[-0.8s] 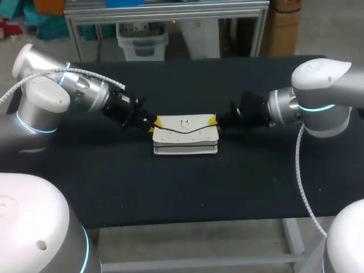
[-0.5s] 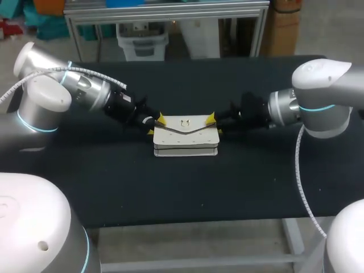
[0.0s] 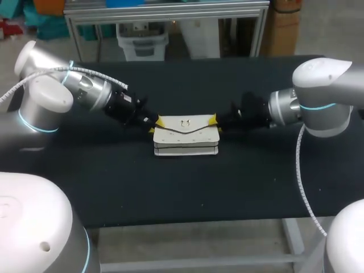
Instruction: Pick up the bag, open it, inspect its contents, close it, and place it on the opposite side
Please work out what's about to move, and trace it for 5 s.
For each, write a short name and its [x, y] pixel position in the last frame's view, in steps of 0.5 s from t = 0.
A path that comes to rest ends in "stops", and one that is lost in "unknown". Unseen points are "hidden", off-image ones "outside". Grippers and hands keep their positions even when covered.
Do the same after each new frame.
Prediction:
white flap handbag: [186, 135] [187, 135] [187, 135] [187, 135] [185, 135] [172, 127] [159, 121] [146, 116] [124, 109] [99, 101] [84, 91]
robot's left gripper: [158, 126] [154, 125] [155, 130] [159, 131] [157, 131] [145, 121] [136, 116] [128, 111] [96, 102] [74, 97] [57, 85]
robot's right gripper: [213, 125] [226, 120] [250, 115] [266, 108] [270, 107] [272, 106] [272, 106] [281, 98] [305, 83] [313, 72] [317, 71]

